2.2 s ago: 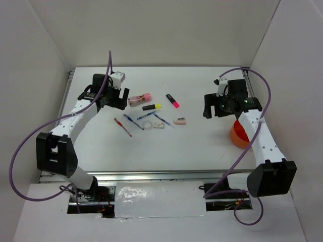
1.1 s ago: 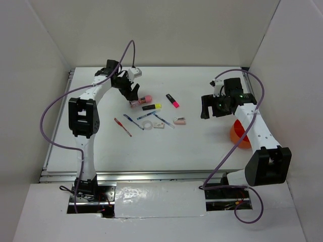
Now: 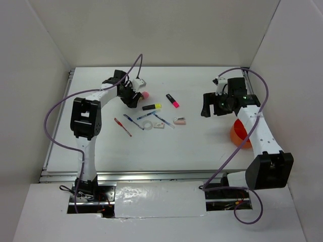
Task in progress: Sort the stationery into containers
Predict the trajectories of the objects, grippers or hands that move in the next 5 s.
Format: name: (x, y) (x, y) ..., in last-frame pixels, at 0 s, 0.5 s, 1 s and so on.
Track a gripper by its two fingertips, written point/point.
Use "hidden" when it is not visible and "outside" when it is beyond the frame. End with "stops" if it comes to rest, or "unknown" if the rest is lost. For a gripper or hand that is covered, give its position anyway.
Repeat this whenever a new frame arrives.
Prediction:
clear tube with pink cap: (138, 98) (146, 90) (166, 98) (173, 105) (174, 109) (175, 111) (175, 112) (177, 112) (201, 111) (236, 120) (255, 123)
robot's left gripper: (131, 100)/(136, 106) (147, 88)/(152, 97) (155, 99)/(160, 108) (162, 103)/(167, 114) (164, 109)/(167, 120) (164, 110)/(167, 121) (164, 110)/(168, 121) (165, 111)/(168, 122) (154, 96)/(164, 110) (152, 94)/(164, 105) (151, 89)/(164, 100)
robot's right gripper: (202, 114)/(216, 112) (202, 103)/(209, 101) (194, 101)/(197, 102) (191, 101)/(194, 102) (187, 102)/(189, 104) (185, 104)/(187, 106) (186, 105)/(186, 106) (187, 108)/(187, 108) (208, 105)/(208, 105) (244, 113)/(244, 113) (261, 116)/(261, 116)

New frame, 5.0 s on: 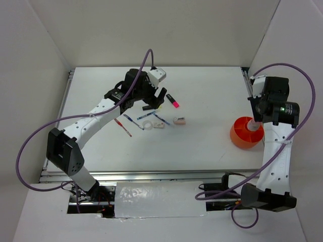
light blue pen with clear cap: (147, 115) (147, 115) (147, 115) (147, 115) (147, 115) (147, 115) (147, 115) (147, 114) (148, 114) (161, 110) (185, 105)
robot's left gripper: (151, 89)/(163, 100) (149, 92)/(161, 102) (150, 93)/(162, 104) (150, 93)/(162, 104) (149, 94)/(160, 104) (140, 104)/(144, 109) (141, 113)/(145, 118) (142, 115)/(144, 117) (144, 115)/(145, 116) (153, 101)/(153, 102) (176, 111)/(177, 112)
robot's right gripper: (261, 115)/(261, 115) (261, 116)/(261, 116) (259, 113)/(259, 113) (257, 115)/(259, 114) (253, 114)/(259, 112) (233, 110)/(238, 109) (226, 111)/(231, 110) (222, 112)/(226, 111) (220, 112)/(225, 111) (214, 108)/(219, 107) (198, 104)/(202, 103)

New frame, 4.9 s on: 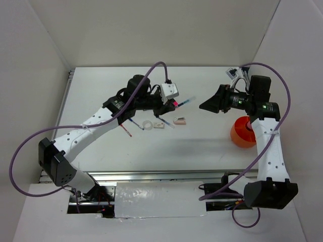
light blue pen with clear cap: (184, 103) (190, 113) (189, 113) (190, 114) (203, 116) (233, 116) (239, 116) (242, 116) (242, 117) (239, 119) (238, 120)
robot's left gripper: (175, 107)/(175, 108) (180, 117)/(180, 118) (179, 116)/(180, 117) (176, 109)/(181, 123) (152, 89)/(163, 101) (153, 94)/(164, 106) (153, 96)/(163, 108) (152, 98)/(162, 110) (152, 97)/(162, 109) (152, 98)/(162, 110) (146, 96)/(156, 107)
robot's right gripper: (200, 105)/(204, 104) (193, 104)/(197, 103) (191, 109)/(194, 108) (192, 111)/(193, 110) (211, 108)/(212, 108) (236, 114)/(237, 113) (240, 114)/(242, 113) (243, 112)/(245, 111) (243, 113)/(244, 113) (240, 117)/(242, 116) (233, 113)/(241, 111)

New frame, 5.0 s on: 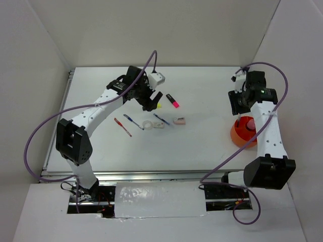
light blue pen with clear cap: (238, 120) (245, 120) (245, 119) (245, 119) (245, 119) (245, 119) (245, 119) (245, 119) hidden hidden hidden
dark blue pen: (133, 122) (133, 122) (133, 122) hidden (132, 123) (129, 124) (143, 130) (159, 136) (168, 140) (174, 145) (174, 144)
robot's left gripper: (146, 96)/(156, 107) (133, 117)/(138, 127) (134, 115)/(135, 127) (139, 119)/(137, 130) (140, 121)/(138, 127) (137, 127)/(137, 129) (142, 112)/(141, 113) (159, 143)/(158, 144) (172, 154)/(171, 154) stops
robot's right gripper: (233, 113)/(241, 111) (218, 105)/(224, 103) (210, 109)/(214, 107) (209, 108)/(213, 107) (209, 109)/(213, 108) (209, 108)/(213, 107) (207, 107)/(210, 107) (192, 113)/(195, 111) (175, 124)/(179, 122) (170, 129)/(174, 128) (170, 133)/(172, 132)

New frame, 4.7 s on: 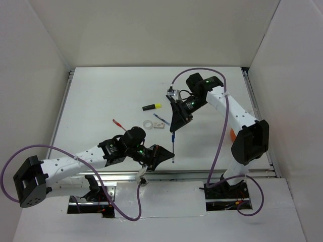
dark blue pen: (173, 145) (174, 143) (182, 130) (216, 114) (238, 112) (243, 115) (244, 119) stops
robot's left gripper: (174, 156)/(173, 156) (174, 155)/(173, 156) (176, 152)/(169, 154) (176, 125)/(171, 141) (140, 90)/(152, 102) (131, 94)/(144, 101) (122, 96)/(135, 100) (126, 96)/(131, 105) (130, 128)/(127, 136) (131, 126)/(128, 133) (130, 132)/(129, 134)
robot's right gripper: (170, 131)/(172, 130) (170, 133)/(170, 133) (178, 120)/(178, 120) (223, 101)/(223, 101) (243, 104)/(243, 104) (250, 103)/(250, 103) (244, 107)/(251, 108) (240, 99)/(249, 102) (236, 99)/(245, 101) stops

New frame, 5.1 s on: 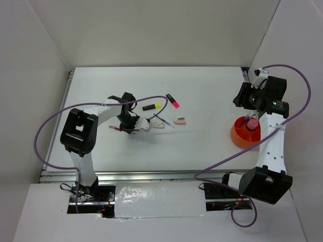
red pen: (122, 130) (140, 100) (147, 102) (151, 104) (154, 108) hidden hidden hidden hidden (243, 119) (244, 119)
robot's left gripper: (130, 133)/(130, 133) (143, 89)/(143, 89) (147, 96)/(147, 96) (148, 97)/(148, 97) (152, 101)/(152, 101) (153, 101)/(153, 101) (152, 110)/(156, 95) (136, 95)/(142, 82) (147, 92)/(159, 95) (151, 93)/(163, 99) (152, 93)/(163, 100)
robot's right gripper: (234, 100)/(242, 102) (211, 93)/(220, 89) (163, 121)/(168, 110) (156, 124)/(160, 113) (155, 118)/(157, 112) (153, 116)/(154, 113) (155, 113)/(155, 111) (182, 95)/(184, 94) (238, 106)/(240, 106) (243, 110)/(245, 110) (248, 108)/(249, 108)

